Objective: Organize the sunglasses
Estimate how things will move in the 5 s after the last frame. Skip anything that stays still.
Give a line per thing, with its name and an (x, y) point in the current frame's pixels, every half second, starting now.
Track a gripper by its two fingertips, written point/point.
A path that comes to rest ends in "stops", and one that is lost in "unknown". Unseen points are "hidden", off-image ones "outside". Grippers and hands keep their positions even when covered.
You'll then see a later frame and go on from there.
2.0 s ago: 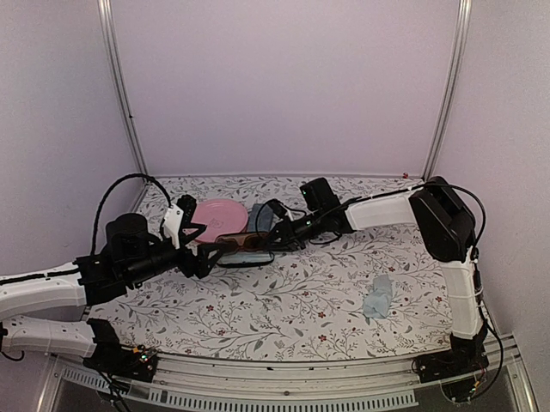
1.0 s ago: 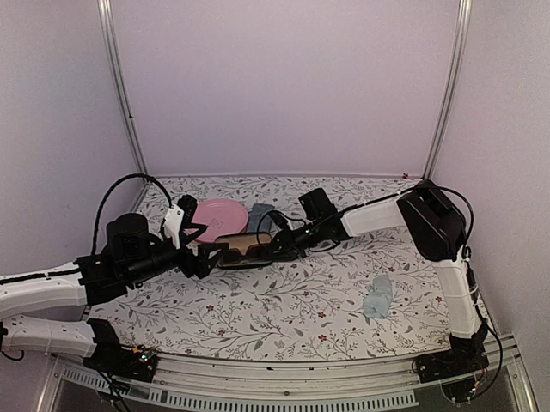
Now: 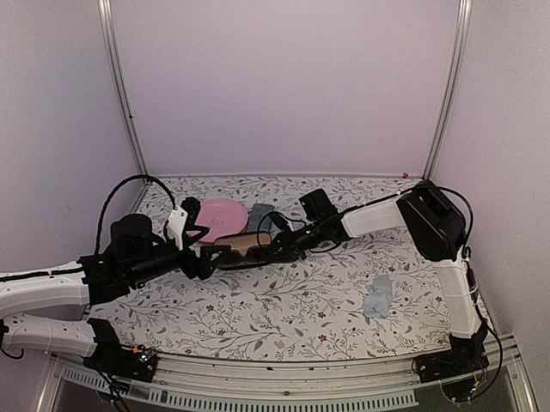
robot's left gripper: (208, 231)/(229, 248) (208, 231)/(230, 248) (208, 231)/(230, 249) (208, 231)/(230, 249) (209, 233)/(230, 250) (210, 234)/(231, 251) (208, 238)/(231, 251) (202, 245)/(226, 252) stops
robot's right gripper: (264, 257)/(266, 259) (263, 256)/(267, 259) (263, 256)/(268, 260) (263, 255)/(269, 259) (265, 254)/(272, 258) (266, 252)/(274, 255) (266, 252)/(276, 254) (262, 250)/(271, 252) (262, 252)/(272, 253) (265, 249)/(277, 250) (262, 240)/(274, 240)

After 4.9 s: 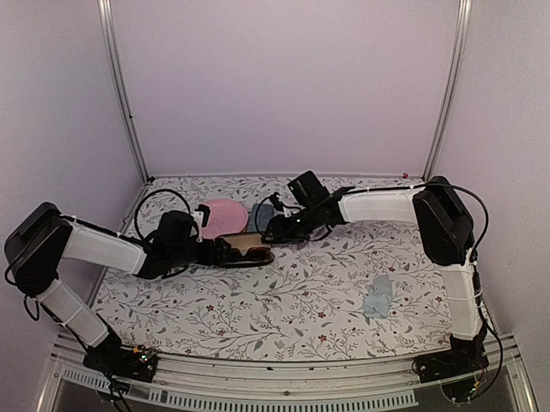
robot's right gripper: (262, 241)/(275, 242) (260, 243)/(273, 242) (260, 248)/(273, 247) (259, 252)/(271, 250) (260, 253)/(273, 251) (261, 248)/(274, 245) (266, 259)/(278, 257) (266, 258)/(277, 255) (264, 252)/(276, 250) (265, 252)/(277, 250) (266, 256)/(277, 254)

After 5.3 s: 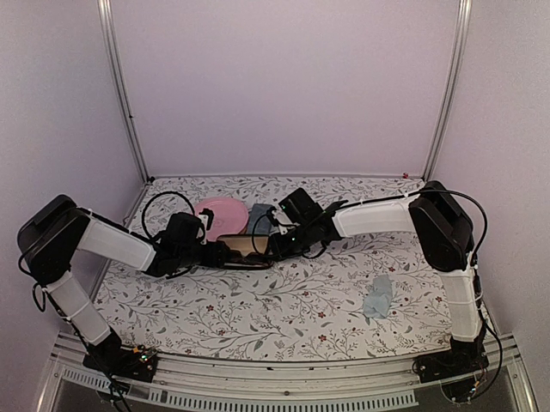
robot's left gripper: (207, 247)/(228, 250) (209, 245)/(229, 247) (210, 248)/(229, 250) (207, 249)/(226, 251) (203, 242)/(225, 244) (210, 263)/(234, 271) (209, 269)/(235, 278) (213, 264)/(238, 273) (214, 263)/(238, 271) stops
robot's right gripper: (266, 256)/(277, 254) (266, 256)/(277, 254) (266, 256)/(277, 254) (265, 256)/(277, 254) (262, 242)/(281, 239) (257, 228)/(276, 224) (248, 232)/(265, 228) (245, 242)/(261, 236) (248, 262)/(264, 251) (248, 269)/(265, 252) (250, 276)/(267, 254)

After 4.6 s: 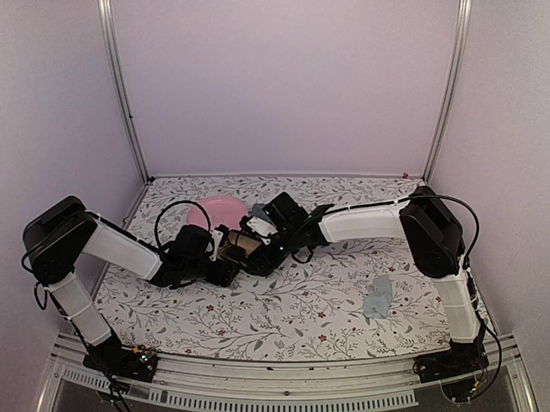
robot's left gripper: (216, 261)/(238, 270) (218, 260)/(239, 268) (220, 260)/(240, 266) (213, 268)/(234, 274) (202, 260)/(226, 267) (212, 244)/(236, 251) (237, 225)/(258, 232) (251, 235)/(271, 241) (246, 238)/(269, 243) (242, 237)/(267, 243) (247, 234)/(271, 241)
robot's right gripper: (248, 270)/(265, 252) (250, 275)/(267, 254) (249, 276)/(264, 256) (246, 282)/(263, 258) (277, 264)/(300, 247) (339, 249)/(367, 246) (319, 236)/(345, 235) (319, 240)/(344, 239) (319, 244)/(343, 243) (320, 247)/(344, 245) (320, 249)/(344, 248)

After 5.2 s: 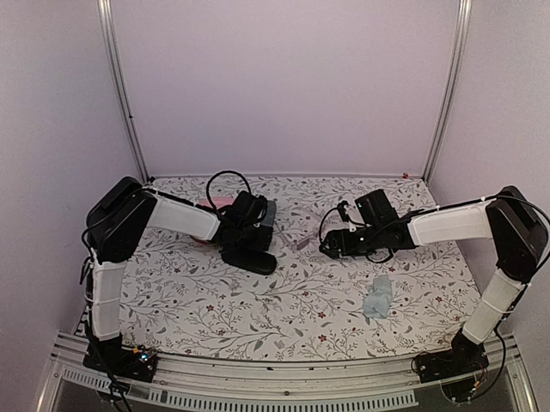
blue-grey glasses case with green lining: (262, 221) (255, 216) (248, 237) (281, 281) (302, 294) (311, 298) (323, 298) (325, 299) (326, 299) (309, 289) (291, 279)
robot's left gripper: (248, 232)/(268, 238) (239, 226)/(260, 232) (231, 250)/(250, 258) (261, 299)/(280, 314) (280, 305)/(299, 320) (288, 317)/(311, 338) (319, 332)/(331, 358) (276, 331)/(289, 361) (266, 315)/(284, 342) (263, 300)/(284, 323) (266, 283)/(278, 305)
robot's right gripper: (320, 249)/(344, 248) (322, 247)/(345, 246) (319, 238)/(340, 236) (326, 252)/(346, 252) (322, 275)/(343, 276) (319, 286)/(340, 287) (317, 294)/(339, 294) (311, 307)/(342, 300) (316, 316)/(347, 307) (321, 311)/(346, 302) (304, 295)/(322, 283)

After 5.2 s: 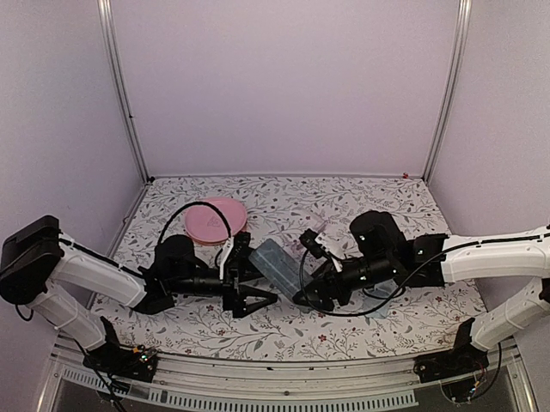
blue-grey glasses case with green lining: (282, 274) (277, 280) (274, 283) (275, 284) (278, 286) (280, 293) (291, 292) (305, 292) (308, 294) (305, 295) (293, 299)
robot's left gripper: (272, 271)/(276, 298) (272, 268)/(270, 295) (273, 273)/(268, 291) (273, 274)/(270, 292) (274, 277)/(271, 294) (275, 285)/(270, 305) (277, 292)/(271, 314) (268, 312)/(268, 312) (274, 281)/(278, 291) (276, 284)/(283, 289) (258, 271)/(268, 280)
robot's right gripper: (295, 300)/(306, 284) (290, 307)/(293, 288) (290, 309)/(292, 291) (288, 309)/(291, 287) (277, 301)/(282, 285) (282, 303)/(285, 289) (297, 292)/(295, 287) (312, 287)/(319, 292) (311, 286)/(319, 288) (308, 289)/(316, 289) (295, 293)/(303, 293)

